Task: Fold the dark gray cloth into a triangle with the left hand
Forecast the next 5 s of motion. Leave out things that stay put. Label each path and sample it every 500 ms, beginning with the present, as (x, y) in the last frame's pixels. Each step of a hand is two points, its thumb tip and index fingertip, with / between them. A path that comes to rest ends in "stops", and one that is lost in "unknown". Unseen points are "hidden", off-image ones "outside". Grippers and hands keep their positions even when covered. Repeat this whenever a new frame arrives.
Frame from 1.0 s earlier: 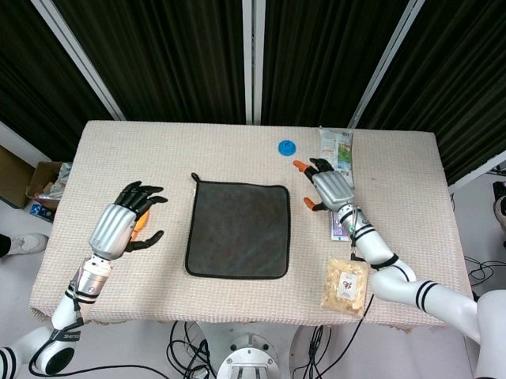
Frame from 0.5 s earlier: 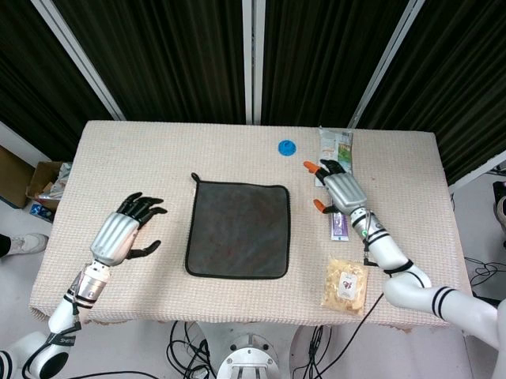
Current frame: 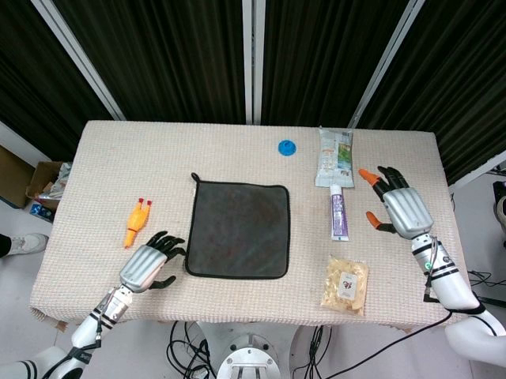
dark gray and green cloth: (239, 230) (239, 230) (238, 229) (237, 228) (221, 238) (227, 236) (235, 231) (240, 228) stops
left hand: (175, 278)/(186, 253) (187, 277)/(195, 258) (189, 272)/(194, 258) (186, 264)/(187, 256) (164, 273)/(167, 265) (206, 248)/(212, 238) (236, 220)/(240, 208) (263, 213)/(270, 201) (267, 209)/(273, 198) (269, 208)/(281, 188) (248, 222)/(264, 198)
right hand: (368, 213)/(360, 171) (373, 216)/(367, 174) (375, 218)/(370, 176) (377, 220)/(372, 176) (378, 220)/(373, 178) (388, 221)/(386, 178) (395, 222)/(394, 178) (400, 222)/(400, 178) (405, 223)/(406, 178) (406, 223)/(408, 180) (401, 227)/(401, 182)

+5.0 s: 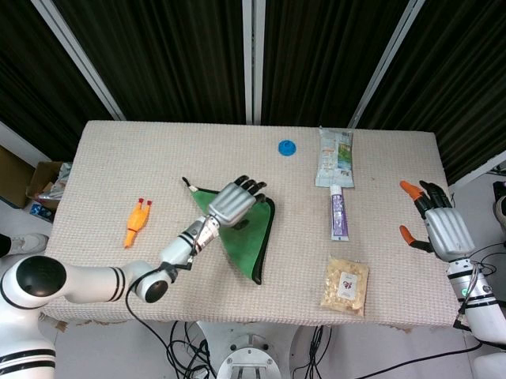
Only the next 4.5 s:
dark gray and green cloth: (241, 227) (241, 227) (241, 227) (241, 227) (243, 237) (240, 231) (236, 222) (230, 215) stops
left hand: (248, 222)/(264, 198) (240, 276)/(258, 265) (259, 282)/(267, 273) (259, 283)/(265, 275) (266, 298)/(270, 290) (250, 264)/(260, 257) (224, 223)/(231, 209) (207, 199)/(210, 184) (198, 196)/(201, 164) (135, 200)/(131, 159)
right hand: (401, 227)/(401, 182) (395, 229)/(395, 185) (396, 228)/(396, 184) (395, 228)/(395, 184) (396, 229)/(395, 185) (398, 229)/(398, 185) (398, 229)/(399, 185) (400, 229)/(400, 185) (403, 229)/(403, 185) (424, 238)/(429, 194)

